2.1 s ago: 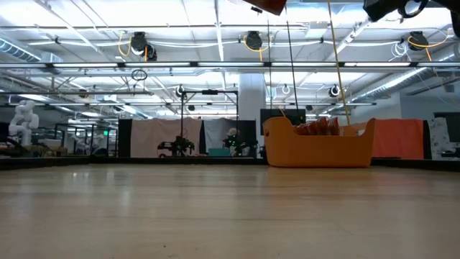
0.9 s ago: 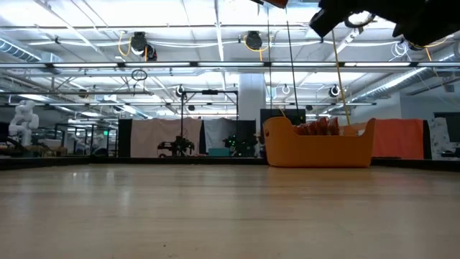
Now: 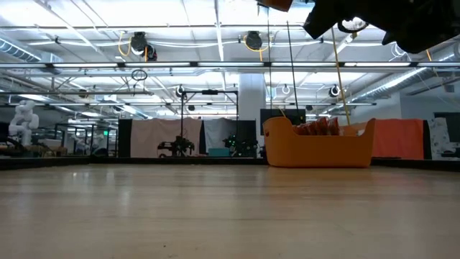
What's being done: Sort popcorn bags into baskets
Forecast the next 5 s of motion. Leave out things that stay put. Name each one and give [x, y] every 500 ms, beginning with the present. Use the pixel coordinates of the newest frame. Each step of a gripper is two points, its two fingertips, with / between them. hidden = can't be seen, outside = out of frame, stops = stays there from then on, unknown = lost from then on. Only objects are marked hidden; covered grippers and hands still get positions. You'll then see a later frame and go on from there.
red and white popcorn bag: [276, 0] [283, 2] [288, 4] [295, 8] [305, 28] [314, 68] [330, 87] [341, 110] [342, 124] [345, 127] [346, 128]
robot's left gripper: outside outside [199, 5]/outside [234, 19]/[239, 9] [218, 17]/[221, 8] [194, 29]/[198, 20] [193, 32]/[196, 25] [189, 39]/[193, 35] stops
robot's right gripper: outside outside outside [297, 3]/[298, 5] [307, 20]/[308, 22] [310, 61]/[312, 63] [327, 81]/[329, 83] [339, 102]/[341, 103] [335, 117]/[337, 117] [336, 119]/[337, 120] [336, 121]/[338, 121]

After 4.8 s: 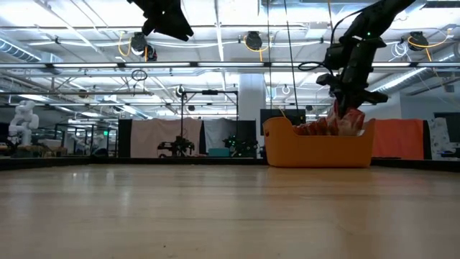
red and white popcorn bag: [347, 124] [344, 133] [344, 136] [342, 139] stops
robot's left gripper: [188, 40]/[193, 35] [188, 40]/[193, 35] [189, 40]/[193, 35] [189, 40]/[193, 35] [189, 40]/[193, 35] [189, 40]/[193, 35] [190, 38]/[194, 34] [198, 24]/[201, 19] [190, 7]/[190, 6] outside [206, 40]/[206, 40]
robot's right gripper: [341, 119]/[343, 120] [337, 127]/[339, 128] [330, 127]/[338, 129] [334, 125]/[338, 126] [329, 124]/[332, 125] [324, 116]/[332, 120] [313, 85]/[319, 90] [310, 35]/[310, 36] [316, 9]/[316, 9] [317, 8]/[317, 8] [321, 53]/[321, 53]

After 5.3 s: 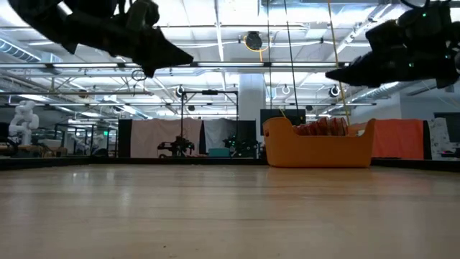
robot's left gripper: [195, 59]/[195, 59] [168, 68]/[168, 68] [146, 74]/[146, 74] [132, 76]/[132, 76] [124, 76]/[124, 76] [117, 75]/[117, 75] [111, 68]/[111, 68] stops
robot's right gripper: [325, 72]/[325, 72] [331, 88]/[331, 88] [341, 77]/[341, 77] [345, 62]/[345, 62] [358, 56]/[358, 56] [363, 61]/[363, 61] stops

